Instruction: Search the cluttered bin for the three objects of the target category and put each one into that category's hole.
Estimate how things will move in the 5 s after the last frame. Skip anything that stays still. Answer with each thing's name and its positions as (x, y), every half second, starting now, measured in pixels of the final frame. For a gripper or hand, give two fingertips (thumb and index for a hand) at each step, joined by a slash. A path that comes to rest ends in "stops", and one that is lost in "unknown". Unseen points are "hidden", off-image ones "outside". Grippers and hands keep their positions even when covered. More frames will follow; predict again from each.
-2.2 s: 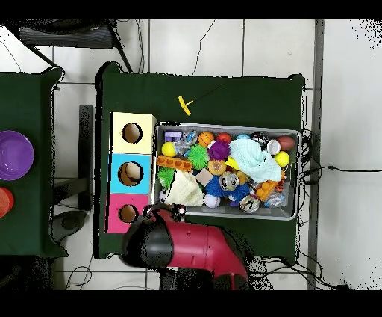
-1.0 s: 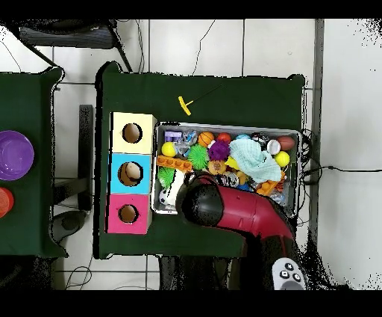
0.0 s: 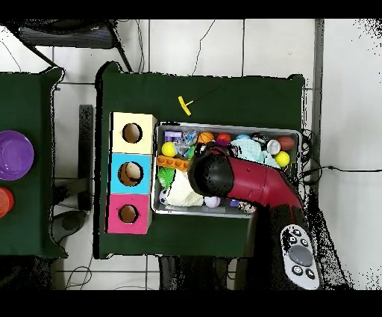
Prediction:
human hand: outside outside outside outside outside (170, 58)/(163, 62) (183, 99)/(177, 101) outside outside outside outside
gripper: (212, 145)/(224, 145) (217, 141)/(230, 142) (230, 133)/(244, 134) (252, 125)/(265, 127) (260, 132)/(273, 135) (261, 136)/(273, 139) (261, 138)/(274, 141) (260, 139)/(273, 142) (259, 140)/(271, 143) (259, 145)/(270, 148) (252, 153)/(263, 156)

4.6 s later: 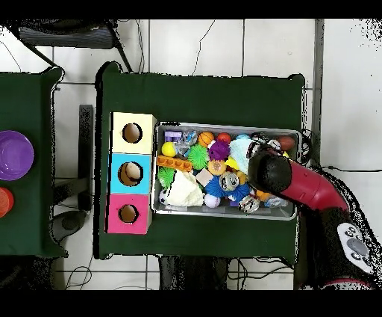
light blue cloth: (254, 160) (254, 160) (253, 162) (253, 163) (252, 163) (251, 165) (240, 161) (219, 158) (200, 157) stops
gripper: (259, 144)/(270, 147) (252, 152)/(264, 155) (247, 159)/(258, 162) (249, 160)/(254, 161) (250, 162)/(250, 162) (249, 163)/(249, 163) (250, 162)/(250, 162) (231, 152)/(231, 152) (202, 154)/(202, 154) (207, 151)/(221, 155) (231, 151)/(244, 157)

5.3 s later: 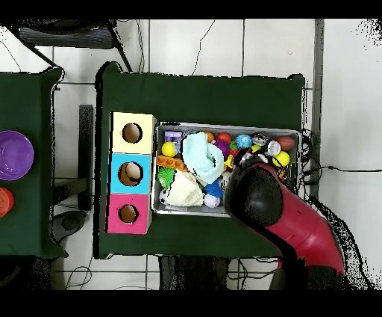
gripper: (251, 151)/(263, 158) (265, 156)/(276, 164) (259, 159)/(269, 166) (247, 162)/(257, 169) (244, 175)/(253, 181) (248, 188)/(258, 195) (251, 198)/(261, 205) (263, 197)/(273, 204) (263, 195)/(272, 203) (252, 197)/(260, 205) (245, 192)/(253, 200)

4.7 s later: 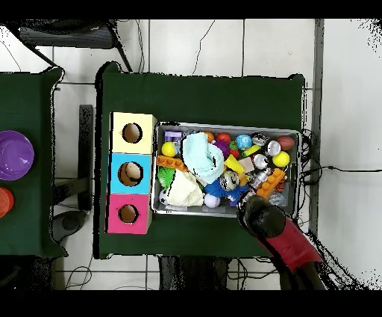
crushed silver can: (249, 204) hidden hidden hidden hidden hidden hidden (199, 200) stops
gripper: (248, 197)/(256, 204) (245, 190)/(253, 197) (245, 191)/(250, 196) (240, 188)/(246, 193) (243, 178)/(248, 182) (231, 172)/(237, 176) (209, 179)/(216, 185) (203, 178)/(212, 185) (221, 169)/(230, 177) (246, 159)/(255, 167) (261, 170)/(269, 179)

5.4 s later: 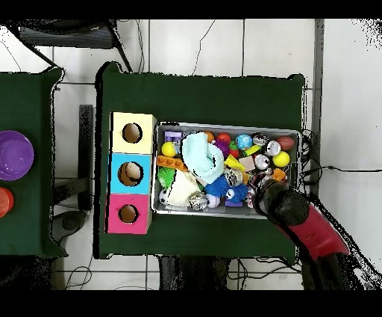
gripper: (260, 179)/(268, 187) (256, 182)/(263, 190) (249, 191)/(256, 199) (247, 195)/(255, 202) (250, 195)/(255, 198) (254, 195)/(254, 195) (254, 197)/(254, 197) (256, 194)/(265, 201) (264, 194)/(273, 202) (261, 195)/(270, 203) (254, 199)/(262, 207)

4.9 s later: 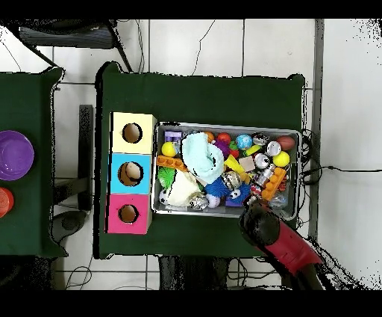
long orange toy brick: (273, 184) (273, 184) (273, 184) (273, 184) (273, 184) (273, 184) (273, 184) (274, 183) (275, 182) (272, 177) (265, 168)
gripper: (255, 198)/(263, 205) (251, 201)/(259, 209) (248, 202)/(256, 209) (250, 202)/(258, 209) (256, 205)/(265, 212) (258, 204)/(267, 211) (261, 203)/(269, 210) (266, 206)/(267, 206) (270, 203)/(271, 204) (267, 192)/(268, 192) (254, 176)/(255, 176)

